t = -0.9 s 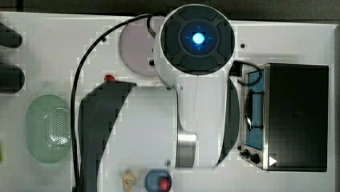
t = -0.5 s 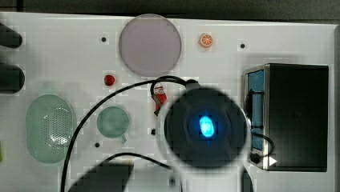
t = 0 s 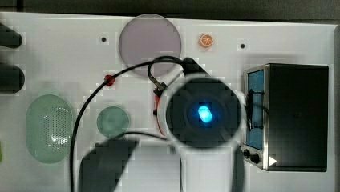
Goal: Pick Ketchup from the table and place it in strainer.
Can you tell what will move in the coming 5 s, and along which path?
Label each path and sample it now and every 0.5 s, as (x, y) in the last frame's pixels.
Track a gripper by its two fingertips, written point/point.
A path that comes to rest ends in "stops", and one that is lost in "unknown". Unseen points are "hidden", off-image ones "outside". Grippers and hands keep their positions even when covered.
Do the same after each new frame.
red ketchup bottle: (163, 114) hidden hidden hidden hidden hidden (162, 93) (125, 90) (63, 113) (50, 120) (62, 126)
gripper: (195, 124)/(168, 98) (184, 117)/(159, 106) (180, 112)/(156, 112) (178, 108)/(155, 110) (175, 116)/(155, 119) (175, 115)/(159, 117) (174, 109)/(155, 112) (125, 97)/(101, 100) (59, 120)/(39, 123) (53, 132)/(34, 135) (66, 134)/(41, 135)

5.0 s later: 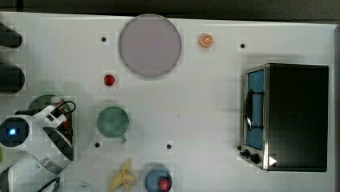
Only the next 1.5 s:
gripper: (66, 133)/(40, 135) (65, 125)/(37, 123) (92, 112)/(62, 101) (168, 101)/(142, 76)

